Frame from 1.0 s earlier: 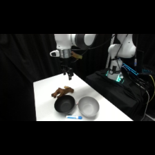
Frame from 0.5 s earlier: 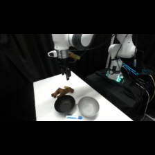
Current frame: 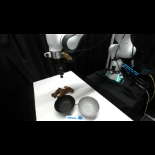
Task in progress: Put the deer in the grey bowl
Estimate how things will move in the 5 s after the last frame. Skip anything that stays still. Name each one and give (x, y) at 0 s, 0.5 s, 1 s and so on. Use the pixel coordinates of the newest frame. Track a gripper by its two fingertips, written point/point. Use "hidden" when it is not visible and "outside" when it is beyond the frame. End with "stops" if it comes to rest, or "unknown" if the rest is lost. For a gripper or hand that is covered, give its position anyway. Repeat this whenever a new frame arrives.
brown plush deer: (62, 92) (62, 92) (62, 92) (62, 92) (63, 92) (63, 91) (60, 86) (64, 82) (74, 84) (84, 91) (88, 97)
black robot gripper: (62, 78)/(59, 73) (62, 83)/(60, 78) (64, 88)/(62, 83) (67, 92)/(64, 87) (68, 94)/(66, 90) (66, 92)/(65, 90) (64, 86)/(63, 84) (68, 81)/(67, 79) (79, 83)/(77, 81) (91, 89)/(88, 87) (95, 95)/(91, 92)

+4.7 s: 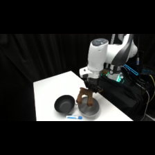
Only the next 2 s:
brown plush deer: (88, 94) (88, 99) (88, 101) stops
grey bowl: (89, 107) (87, 105) (85, 104) stops
black robot gripper: (95, 93)/(93, 90) (95, 97)/(90, 94) (95, 100)/(87, 96) (93, 98)/(82, 92) (89, 93)/(79, 87)

